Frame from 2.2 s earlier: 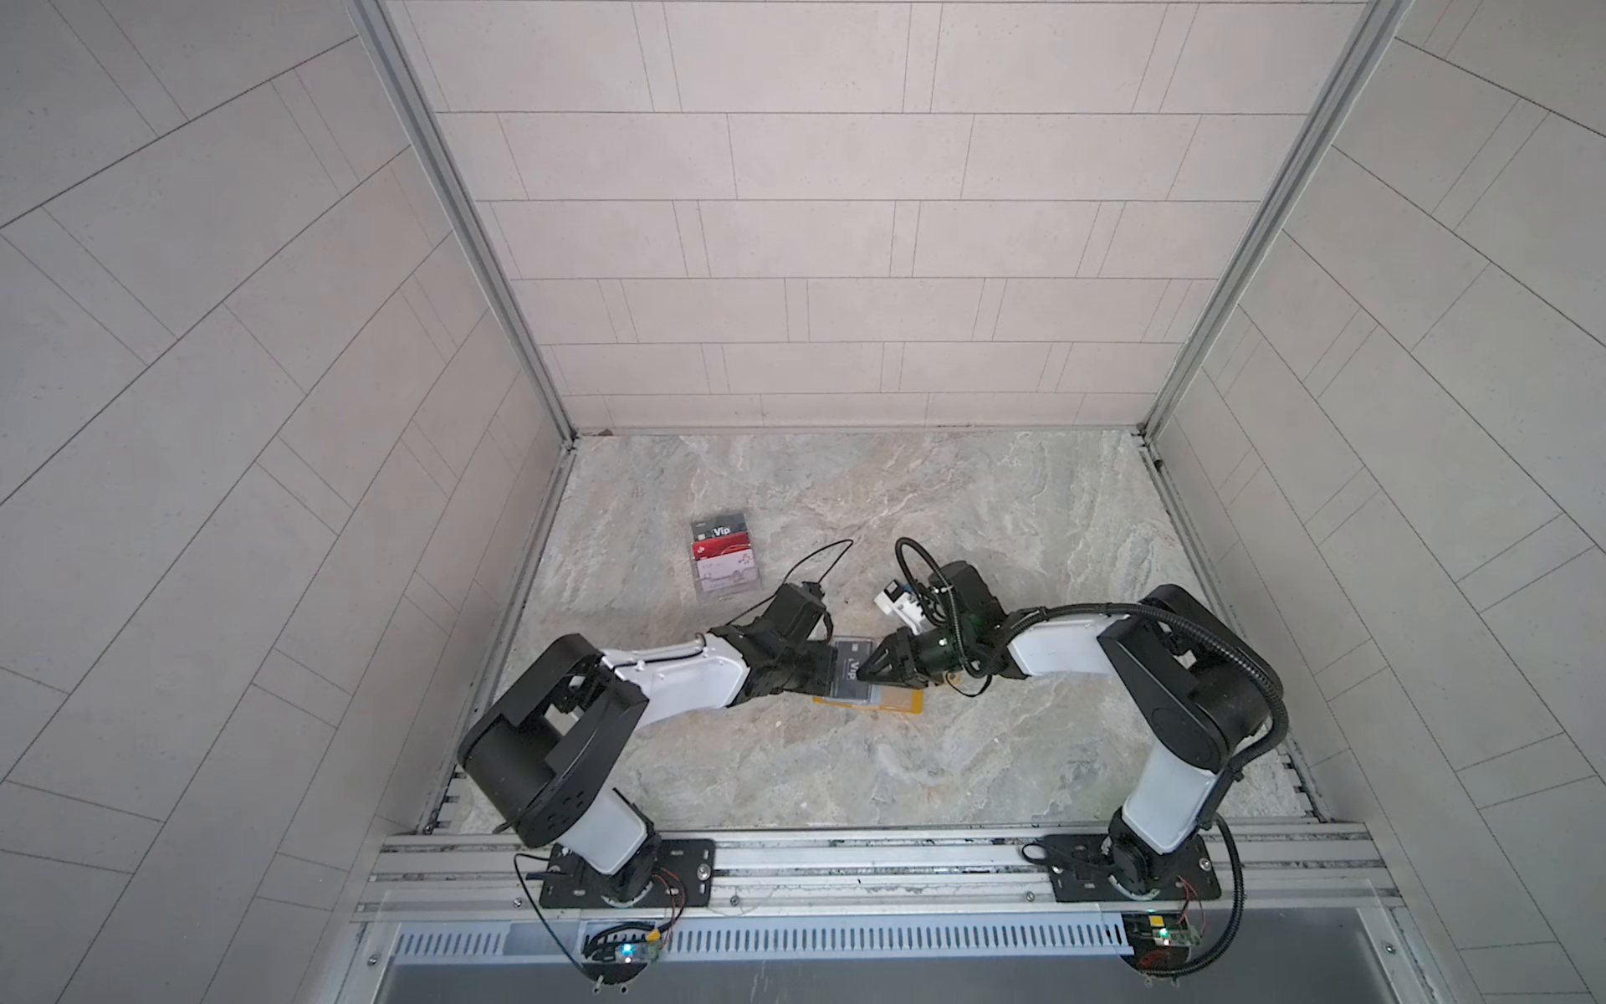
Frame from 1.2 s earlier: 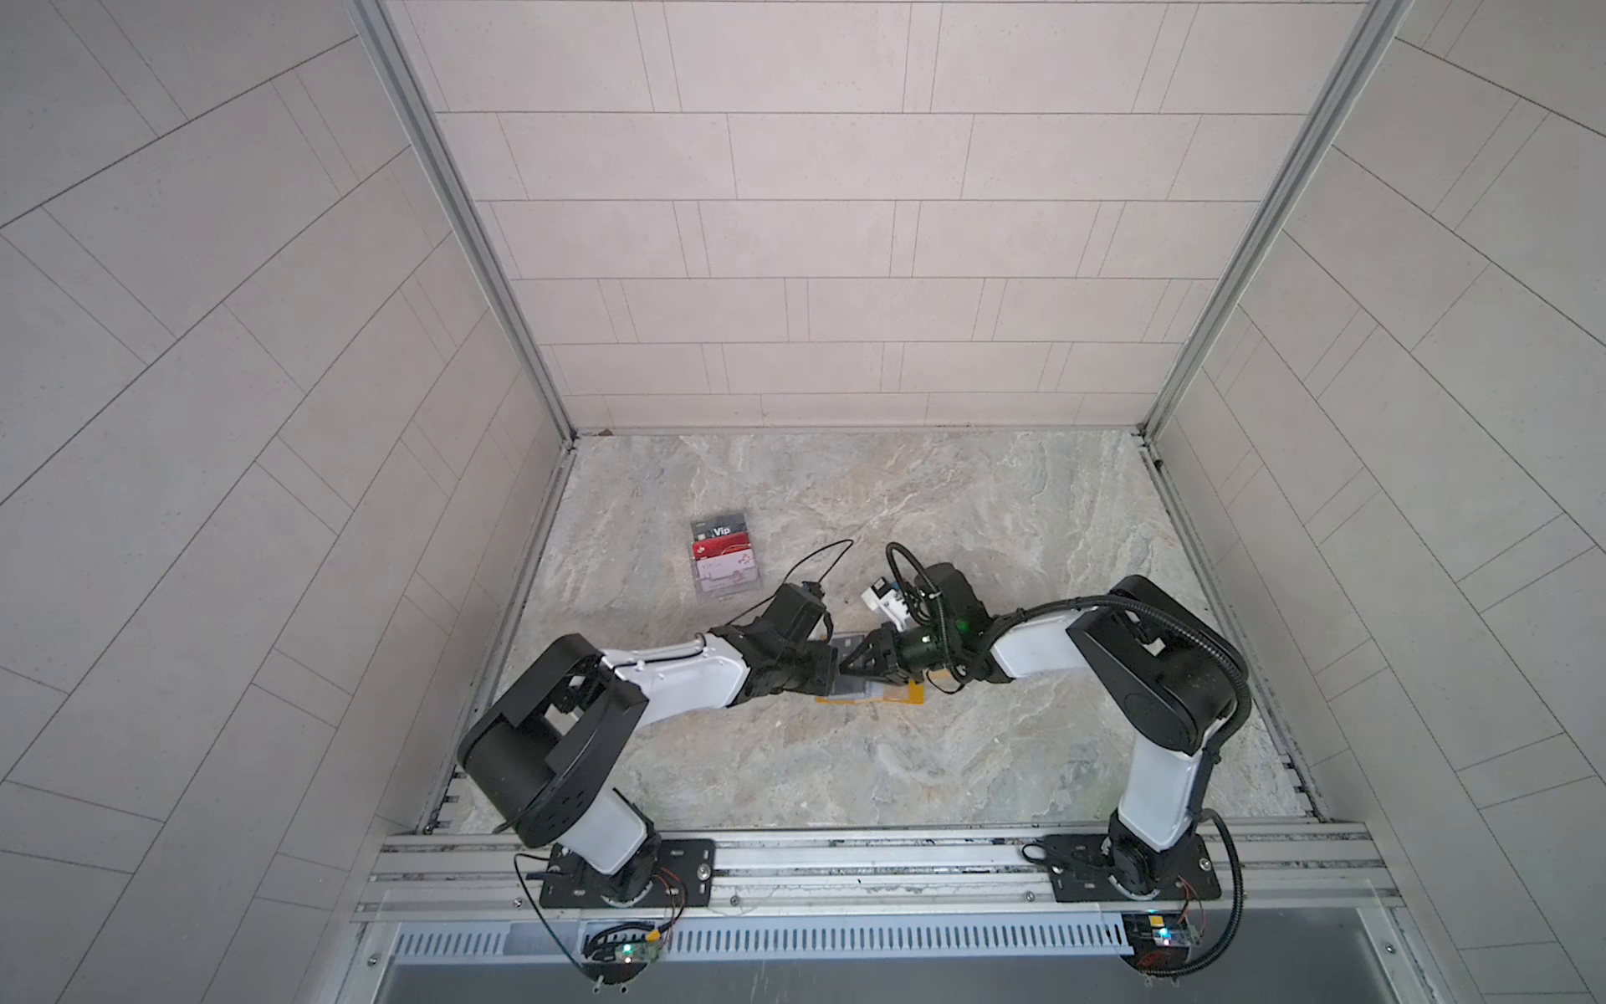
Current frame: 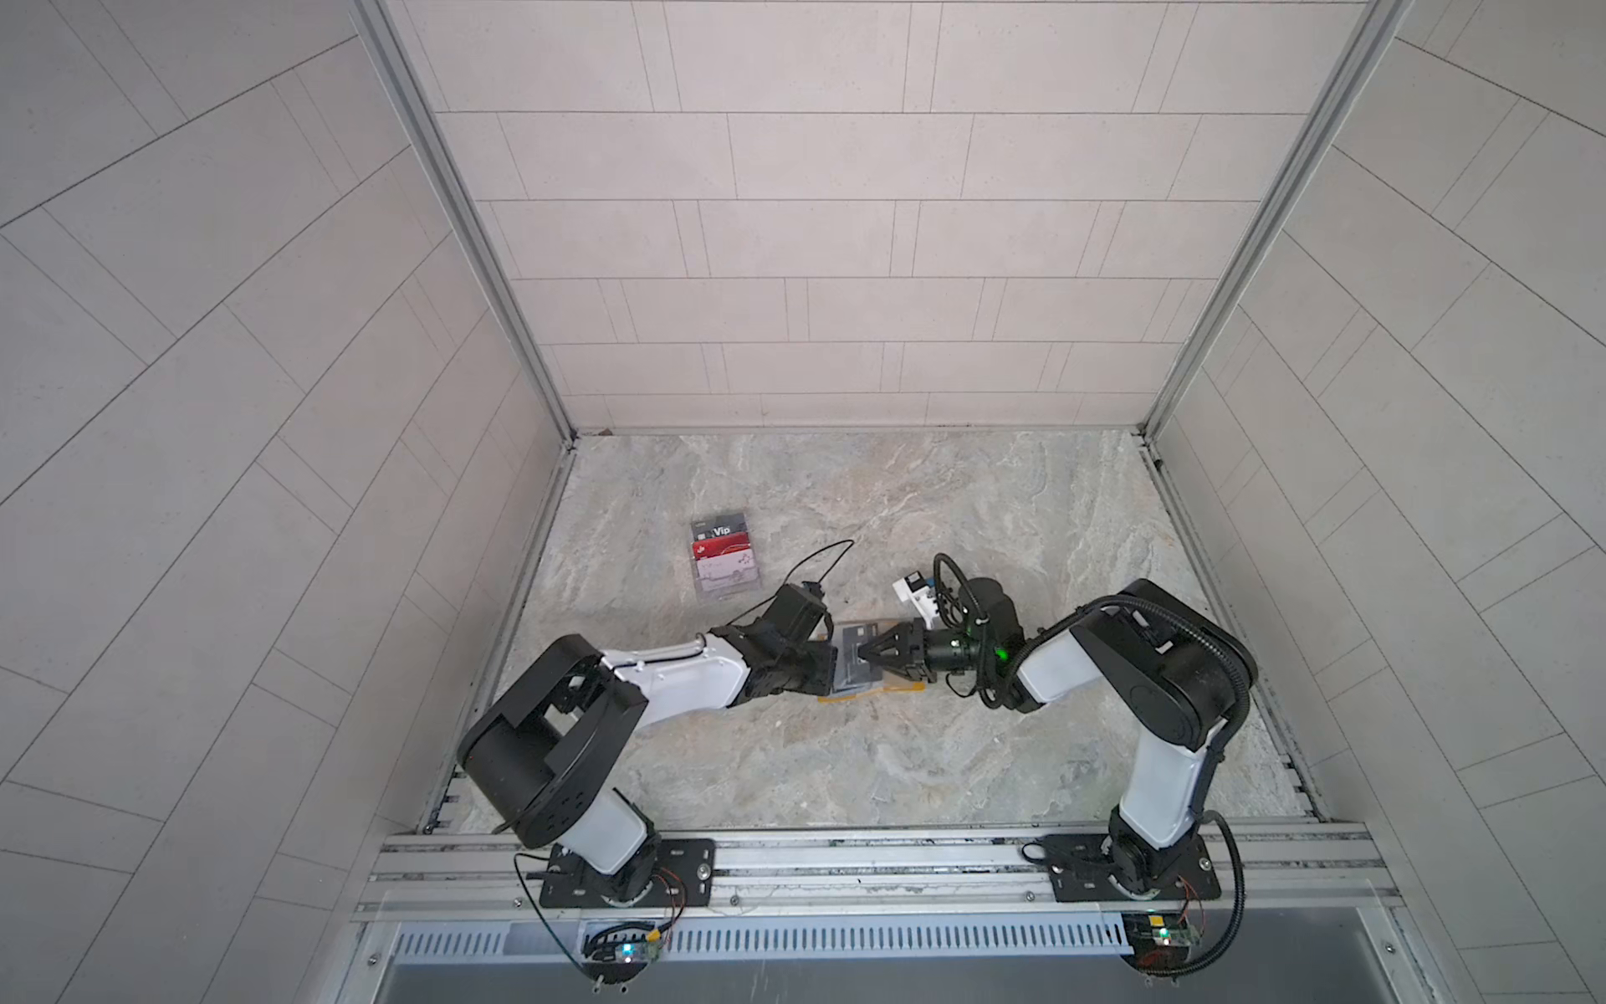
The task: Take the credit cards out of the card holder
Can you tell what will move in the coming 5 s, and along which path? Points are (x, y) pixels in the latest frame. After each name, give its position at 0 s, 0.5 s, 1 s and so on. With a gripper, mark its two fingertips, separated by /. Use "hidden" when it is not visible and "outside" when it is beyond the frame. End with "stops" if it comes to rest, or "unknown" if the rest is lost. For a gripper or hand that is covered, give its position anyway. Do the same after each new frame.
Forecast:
black VIP card: (861, 655) (873, 660) (883, 663) (891, 658) (876, 678) (855, 701) (848, 700) (846, 675) (833, 613) (828, 581) (832, 566)
left gripper: (833, 683)/(836, 653) (833, 683)/(836, 653) (831, 685)/(833, 655) (828, 687)/(835, 657) (826, 686)/(845, 660) (824, 688)/(843, 672) (836, 686)/(843, 679) (832, 667)/(837, 659) (817, 613)/(819, 604) (813, 584)/(812, 574) (817, 569)/(814, 558)
right gripper: (858, 655)/(858, 648) (871, 663)/(871, 655) (881, 668)/(881, 660) (890, 662)/(890, 655) (876, 680)/(876, 673) (854, 702)/(854, 694) (850, 702)/(849, 689) (866, 699)/(866, 666) (855, 636)/(854, 611) (850, 596)/(845, 579) (848, 584)/(850, 569)

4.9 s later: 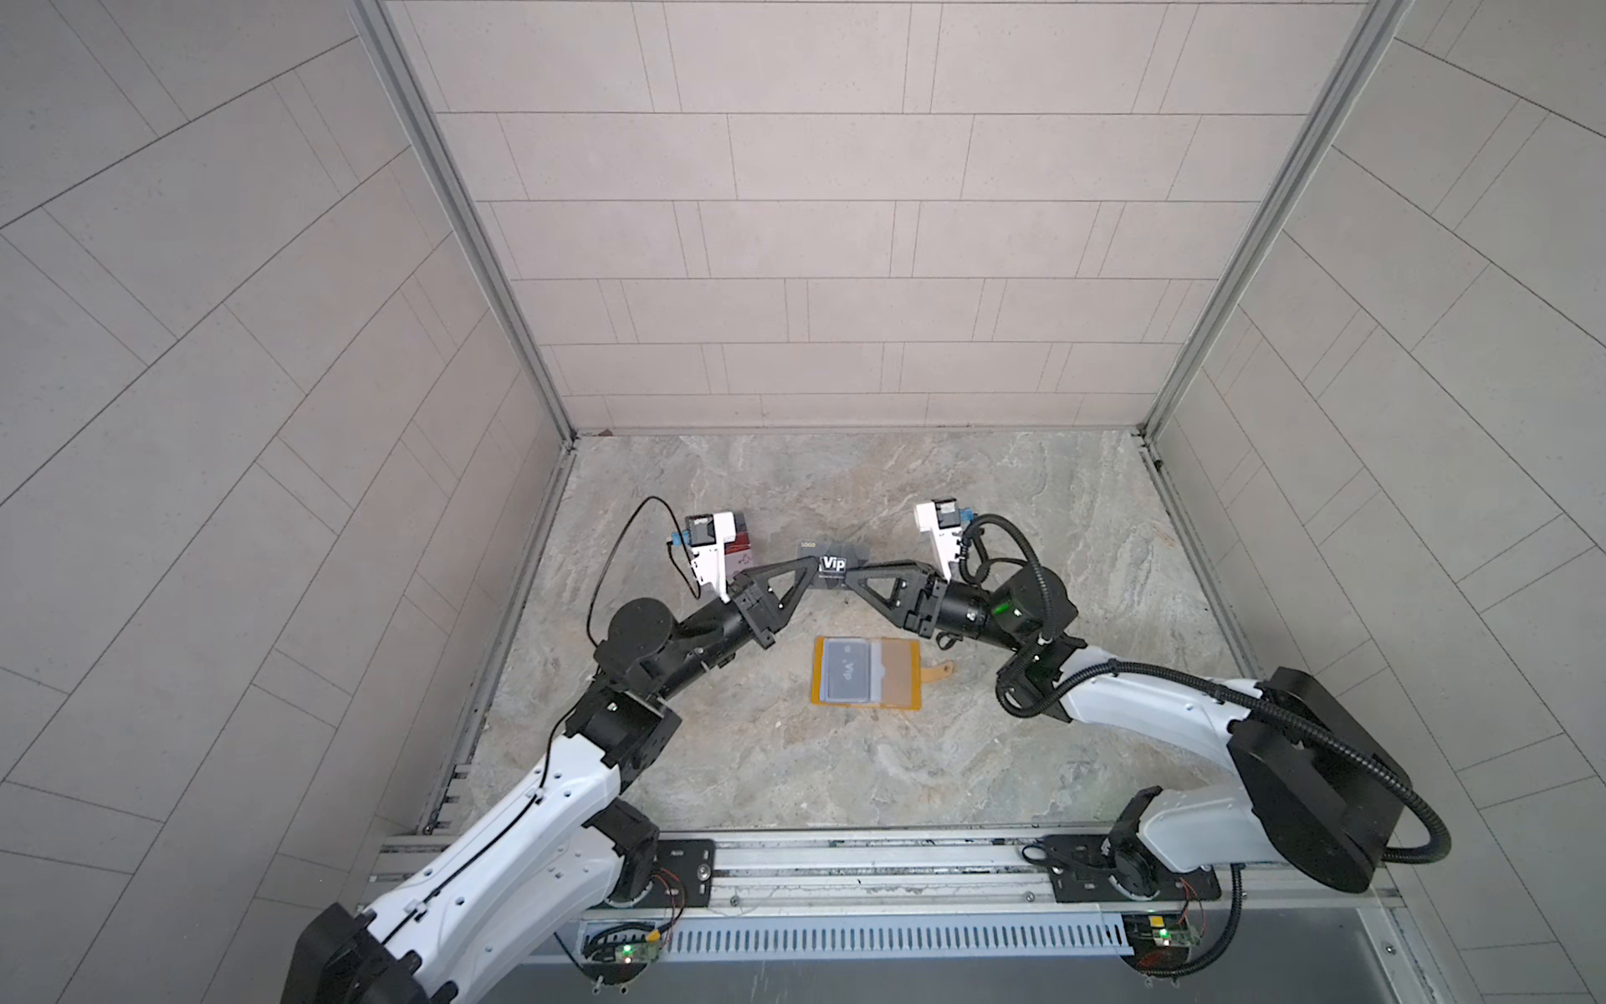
black VIP card: (831, 567) (835, 563) (841, 607) (842, 641) (841, 671) (838, 678) (805, 640) (736, 568) (705, 530) (713, 518) (711, 515)
left gripper: (816, 570)/(813, 560) (820, 565)/(818, 555) (830, 604)/(838, 582) (836, 636)/(844, 617) (840, 666)/(846, 655) (843, 668)/(846, 660) (805, 637)/(809, 629) (744, 571)/(744, 561) (712, 535)/(712, 525) (716, 523)/(716, 513) (714, 520)/(714, 510)
right gripper: (848, 585)/(848, 570) (848, 580)/(855, 567) (858, 623)/(860, 610) (862, 652)/(862, 640) (863, 676)/(863, 664) (861, 683)/(861, 670) (873, 678)/(883, 643) (896, 666)/(923, 628) stops

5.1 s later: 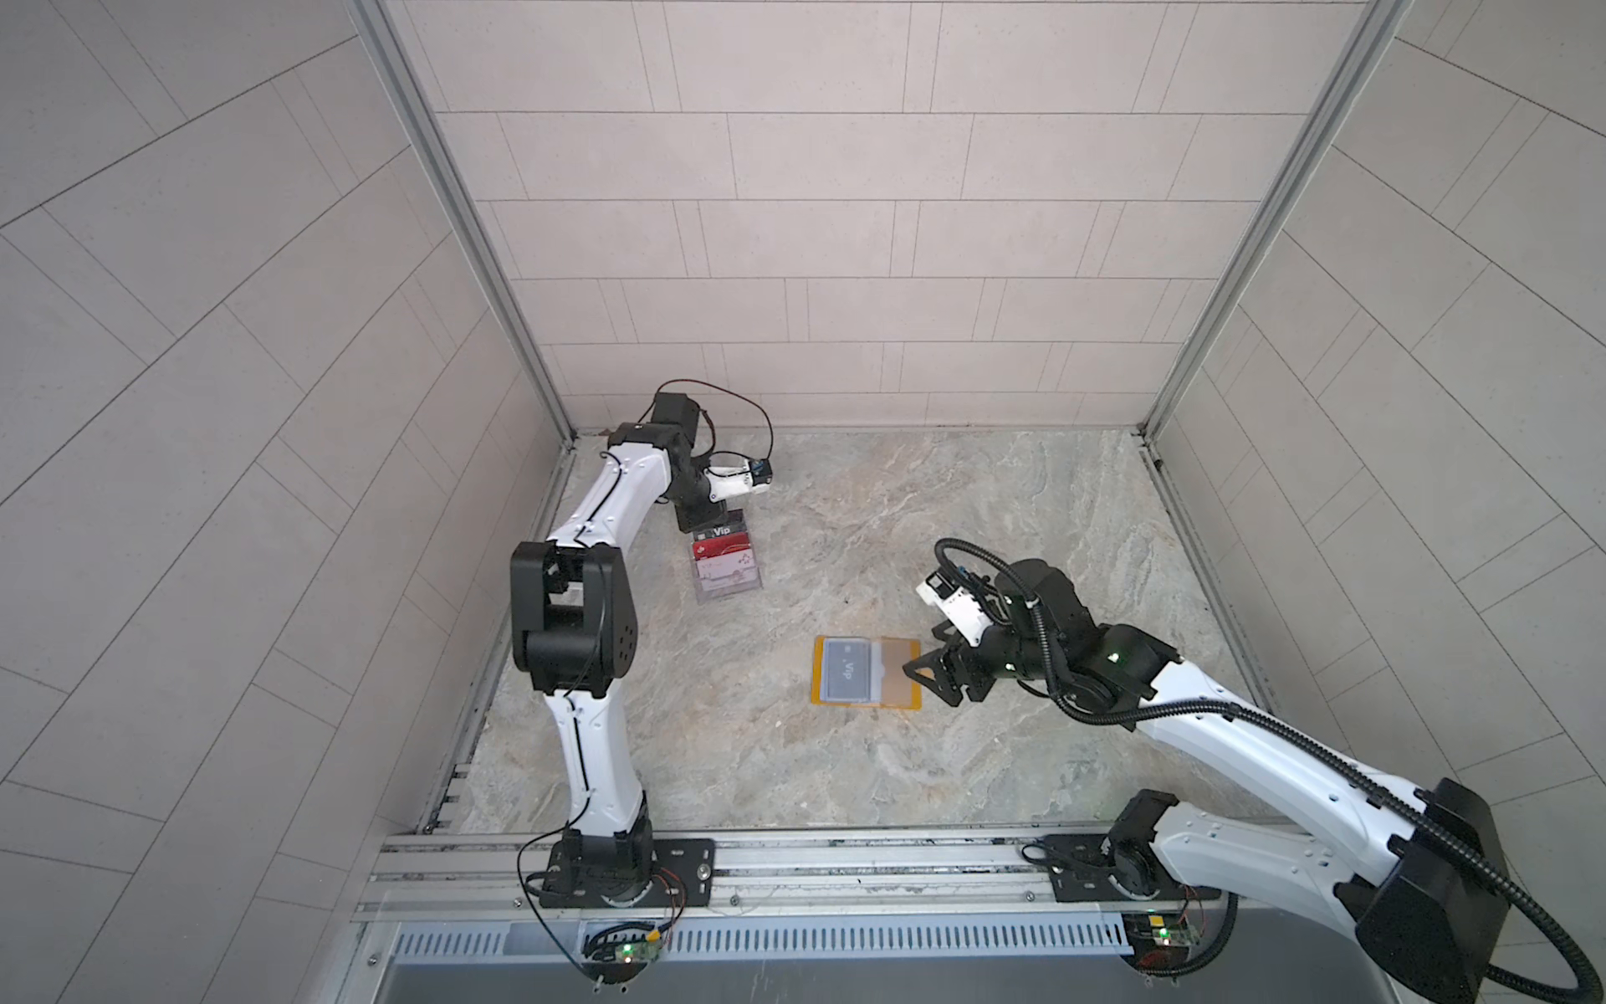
left gripper: (713, 520)/(713, 510) (715, 522)/(715, 512) (715, 524)/(715, 514) (715, 526)/(715, 516) (715, 529)/(717, 515) (711, 532)/(724, 513) (710, 530)/(725, 510) (741, 586)/(754, 563) (779, 656)/(789, 628) (800, 706)/(810, 678) (823, 710)/(833, 684)

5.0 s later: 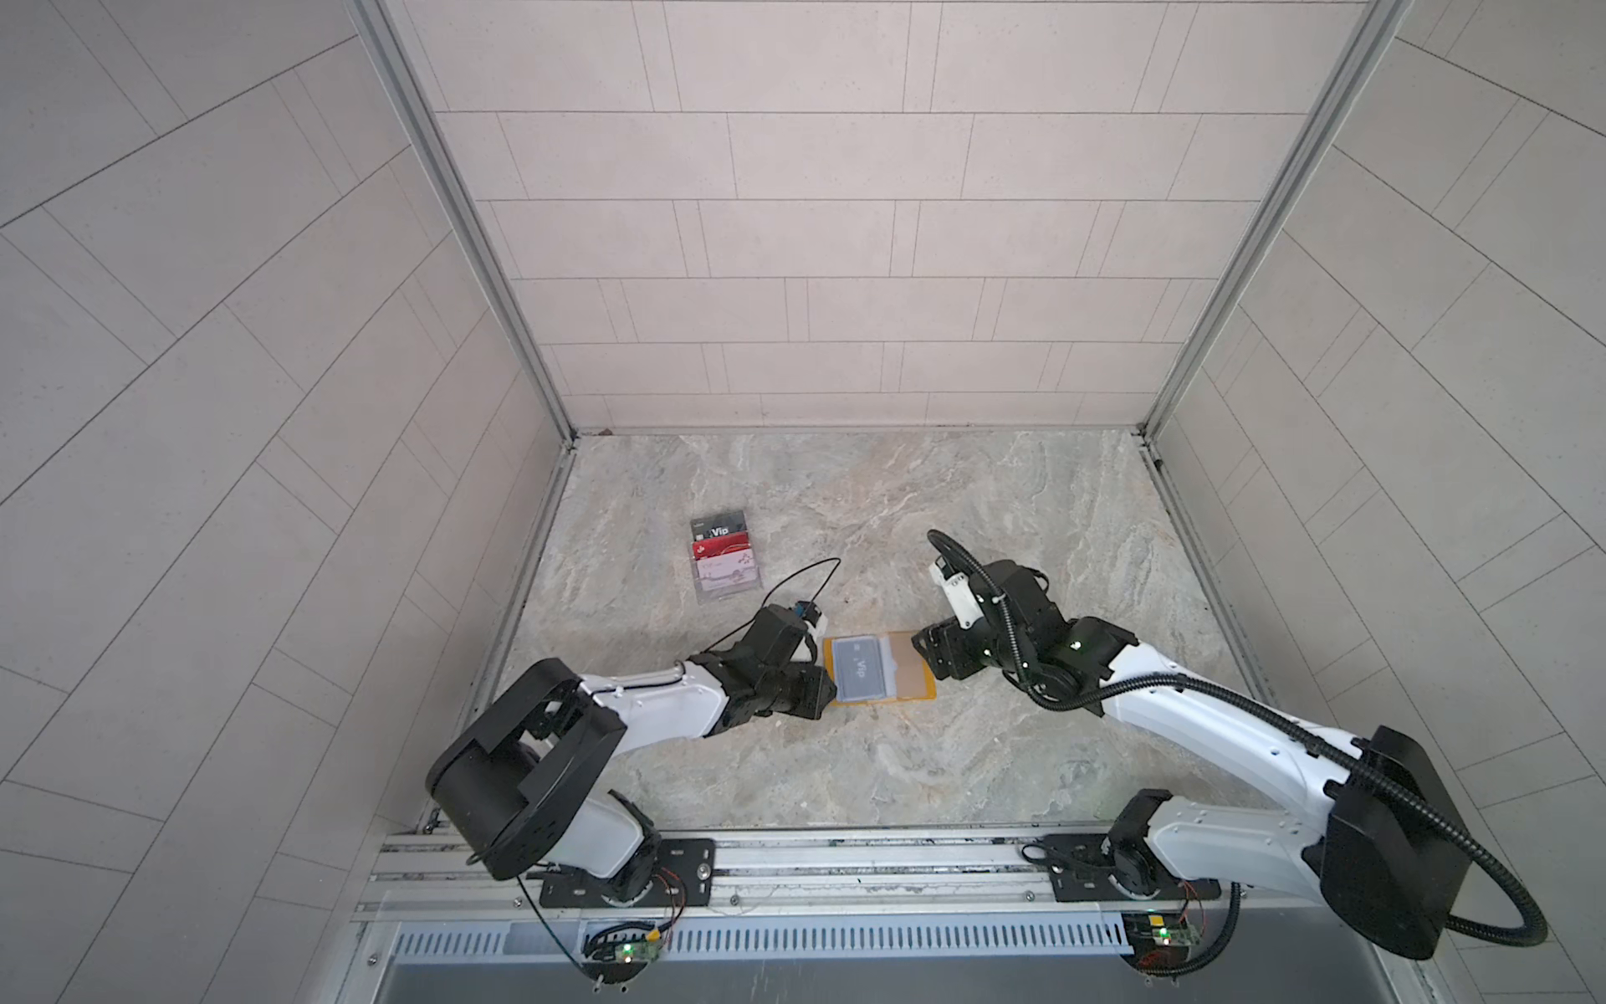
left gripper: (823, 710)/(833, 685) (828, 699)/(833, 666) stops
right gripper: (931, 670)/(913, 638) (924, 673)/(906, 640) (896, 684)/(878, 653) (875, 690)/(857, 660) (869, 696)/(850, 665) (867, 702)/(848, 672) (867, 700)/(849, 667) (876, 694)/(860, 657) (895, 689)/(880, 652) (911, 686)/(897, 650) (897, 677)/(889, 651)

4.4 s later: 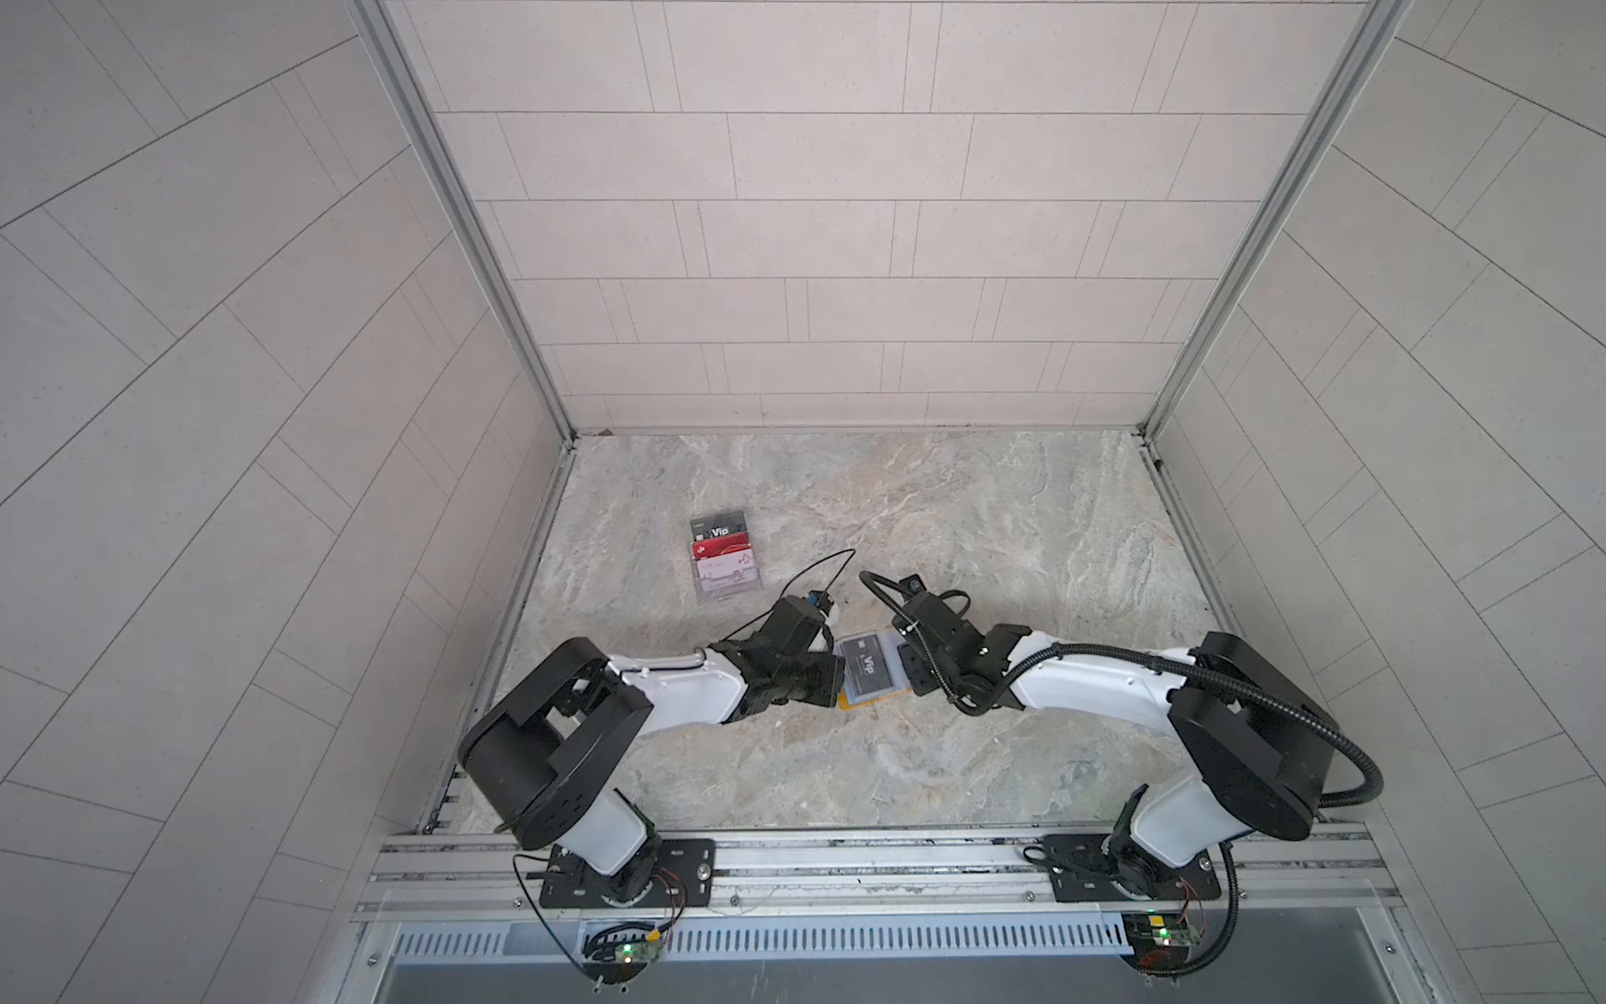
right gripper: (913, 688)/(898, 650) (899, 678)/(890, 651) (885, 668)/(881, 652) (876, 668)/(874, 656) (876, 668)/(876, 658) (878, 667)/(878, 658) (879, 665)/(879, 657) (881, 663)/(881, 655) (879, 665)/(879, 657) (879, 671)/(879, 664) (886, 680)/(886, 673)

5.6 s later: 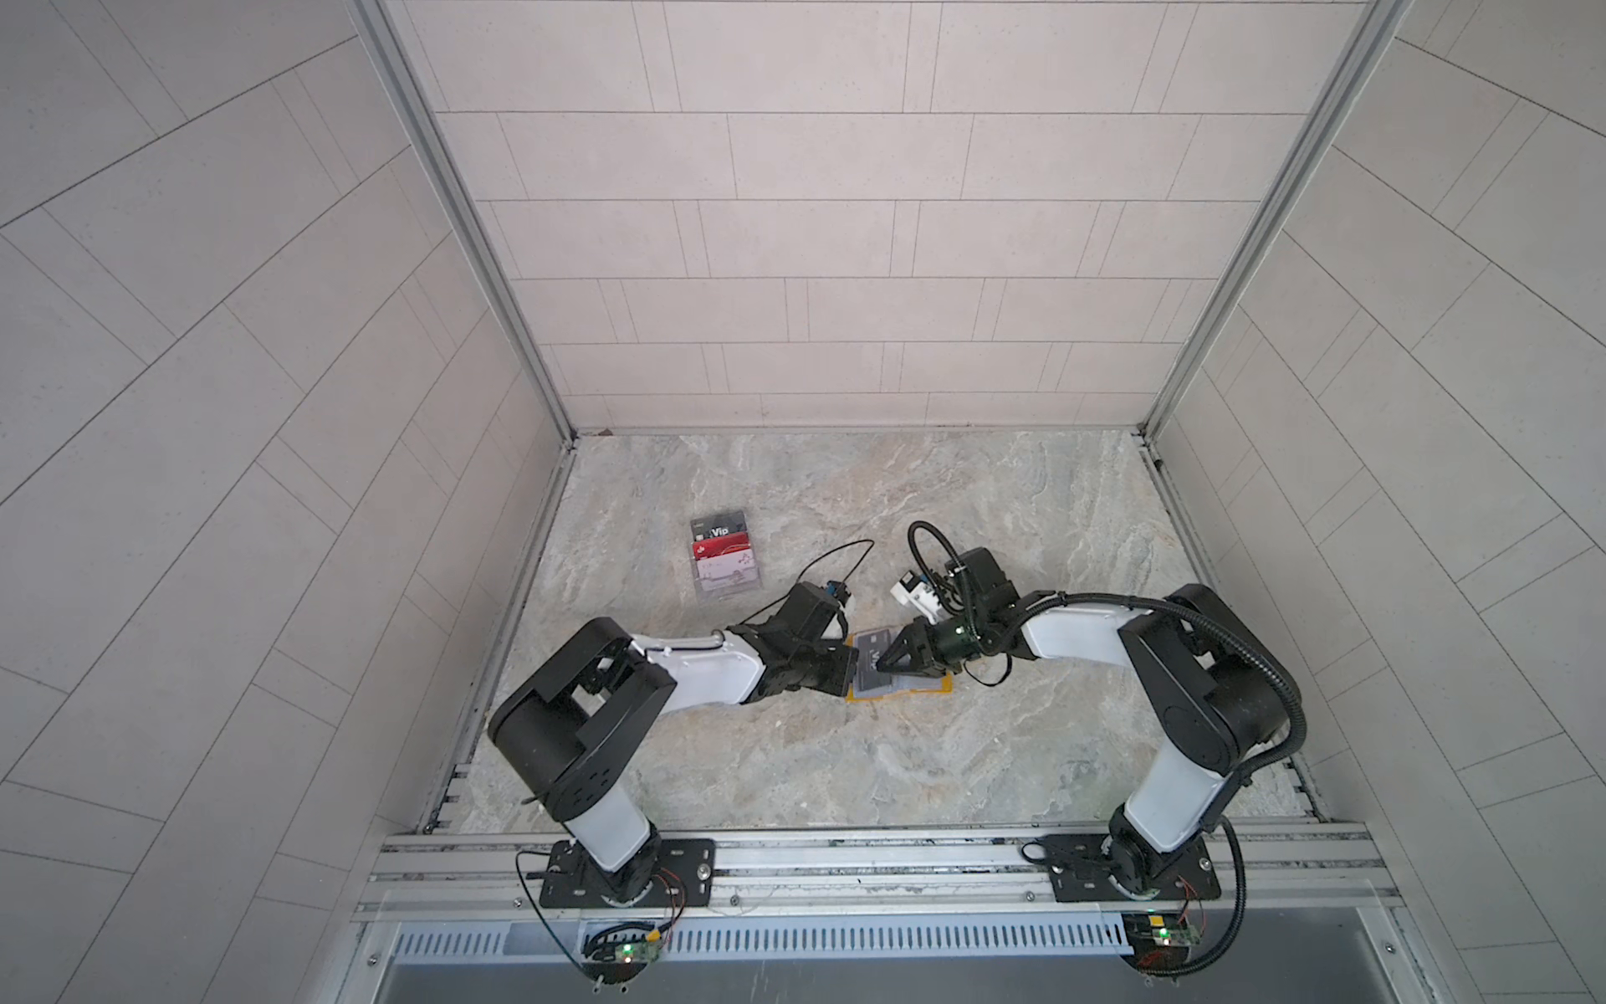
black VIP card: (878, 660) (878, 658) (881, 655) (892, 652) (900, 648) (907, 644) (907, 641) (886, 645) (867, 654) stops
left gripper: (846, 688)/(856, 653) (846, 688)/(856, 653) (846, 688)/(856, 653) (846, 688)/(856, 653) (839, 692)/(849, 657) (831, 695)/(843, 661) (834, 677)/(854, 648) (838, 648)/(858, 627) stops
right gripper: (876, 670)/(876, 663) (868, 665)/(868, 658) (871, 660)/(871, 653) (883, 655)/(883, 647) (896, 650)/(896, 643) (907, 646)/(907, 639) (909, 641)/(909, 633) (886, 648)/(886, 638) (867, 657)/(867, 649) stops

